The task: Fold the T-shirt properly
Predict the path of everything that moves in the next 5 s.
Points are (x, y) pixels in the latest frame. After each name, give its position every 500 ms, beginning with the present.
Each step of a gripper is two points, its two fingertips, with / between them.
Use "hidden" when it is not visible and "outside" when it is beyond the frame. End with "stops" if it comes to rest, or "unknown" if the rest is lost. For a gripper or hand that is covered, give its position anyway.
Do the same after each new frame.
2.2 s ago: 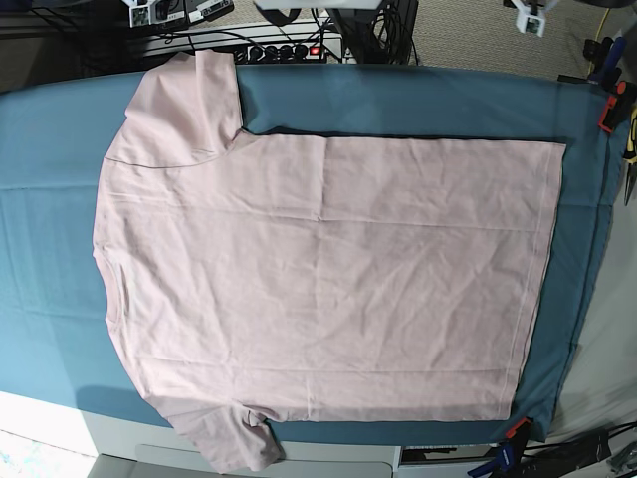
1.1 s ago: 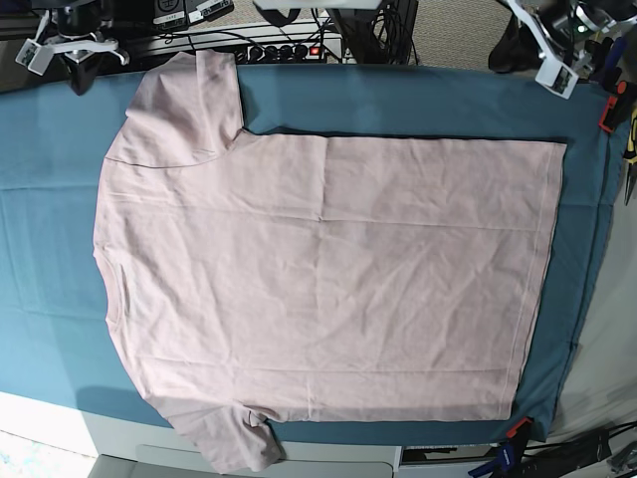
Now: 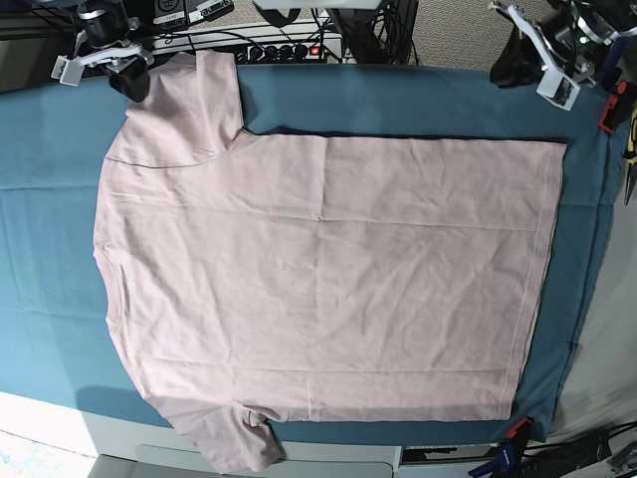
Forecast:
robot's left gripper: (500, 87)/(496, 84) (503, 95)/(499, 92) (503, 95)/(499, 91) (504, 100)/(499, 97) (520, 133)/(515, 130) (570, 163)/(551, 161) (612, 180)/(594, 182) (595, 156)/(580, 160) (589, 164)/(576, 167) (580, 161)/(567, 165) (547, 164)/(534, 165)
robot's right gripper: (152, 92)/(138, 85) (146, 100)/(131, 94) (153, 97)/(139, 90) (171, 94)/(158, 90) (166, 88)/(165, 88) stops

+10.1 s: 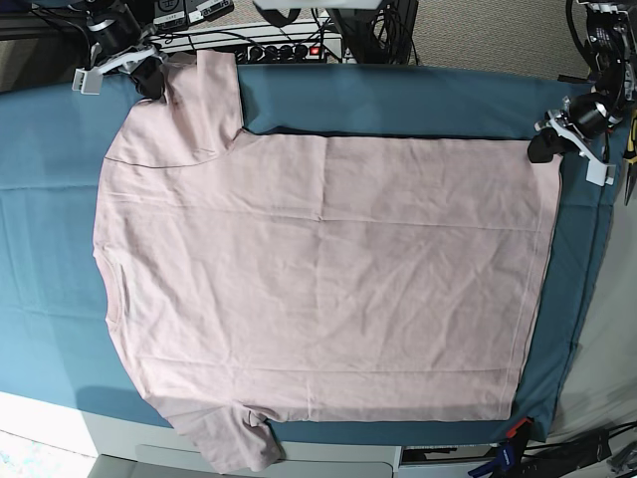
pale pink T-shirt: (311, 271) (311, 271) (311, 271) (311, 271) (311, 271) (324, 259) (322, 241) (316, 225) (313, 212) (316, 200) (318, 195)
robot's left gripper: (540, 164)/(539, 164) (540, 164)/(539, 164) (540, 164)/(539, 164) (540, 164)/(539, 164) (540, 163)/(539, 164) (566, 149)/(565, 149) (559, 120)/(558, 120) (543, 84)/(542, 84) (541, 69)/(540, 69) (546, 55)/(545, 55) (561, 55)/(559, 55)
robot's right gripper: (166, 88)/(165, 88) (166, 88)/(165, 87) (166, 88)/(165, 88) (166, 88)/(165, 87) (167, 87)/(166, 87) (168, 64)/(167, 63) (138, 50)/(137, 50) (135, 26)/(134, 26) (138, 11)/(137, 11) outside outside

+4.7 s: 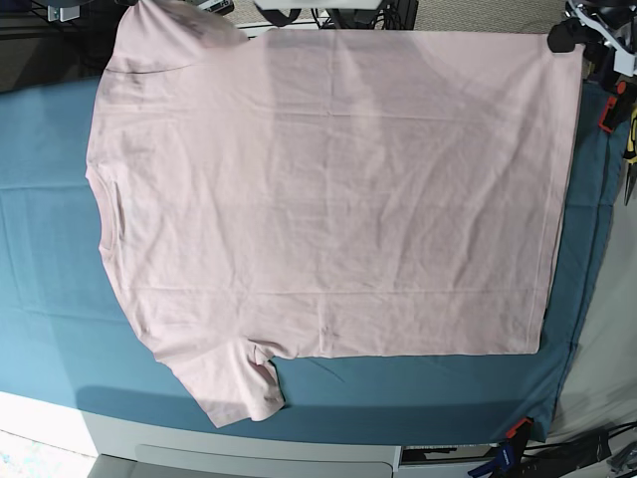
pale pink T-shirt: (318, 194) (318, 195) (318, 204) (317, 221) (320, 238) stops
robot's left gripper: (561, 54)/(560, 54) (557, 54)/(556, 54) (557, 78)/(556, 78) (564, 143)/(563, 143) (520, 172)/(519, 172) (539, 193)/(538, 193) (548, 199)/(547, 199) (557, 200)/(555, 200) (560, 201)/(540, 200) stops
robot's right gripper: outside outside (148, 47)/(147, 47) (128, 154)/(127, 154) (132, 193)/(131, 193) (129, 192)/(128, 191) (137, 190)/(136, 190) (136, 192)/(135, 192) (143, 206)/(120, 197) (116, 204)/(94, 193) (100, 198)/(78, 186)

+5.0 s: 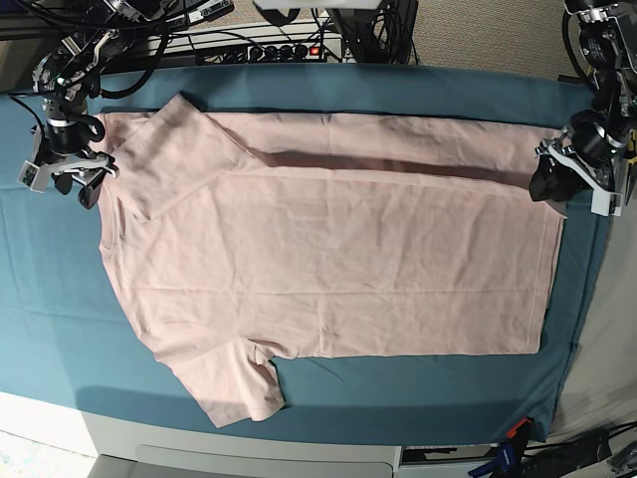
robot's left gripper: (558, 203)/(539, 202) (558, 203)/(539, 202) (556, 234)/(536, 233) (512, 295)/(489, 290) (532, 341)/(512, 345) (573, 318)/(556, 324) (560, 315)/(545, 322) (545, 335)/(529, 342) (528, 341)/(527, 341) stops
robot's right gripper: (100, 198)/(78, 186) (100, 198)/(79, 186) (103, 237)/(78, 229) (129, 280)/(108, 271) (153, 329)/(130, 322) (152, 329)/(127, 324) (154, 319)/(130, 314) (157, 303)/(133, 299) (158, 293)/(134, 289) (103, 322)/(81, 315) (144, 315)/(122, 306)

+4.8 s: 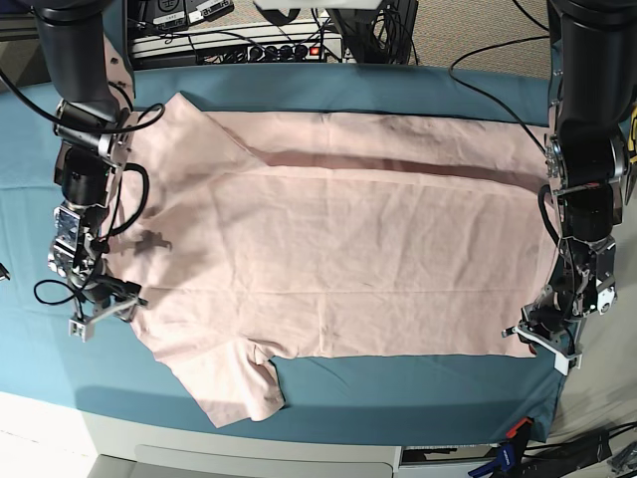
robot's left gripper: (526, 342)/(525, 342) (525, 342)/(523, 342) (524, 342)/(523, 342) (524, 342)/(523, 342) (524, 342)/(523, 342) (524, 342)/(523, 342) (524, 336)/(522, 336) (523, 345)/(522, 345) (526, 348)/(525, 348) (538, 317)/(537, 317) (537, 311)/(537, 312)
robot's right gripper: (135, 309)/(113, 301) (148, 314)/(127, 305) (152, 310)/(131, 299) (154, 308)/(135, 296) (156, 311)/(137, 300) (159, 325)/(141, 315) (150, 318)/(149, 318) (149, 319)/(148, 319) (139, 309)/(138, 309) (129, 293)/(128, 293) (112, 291)/(112, 291)

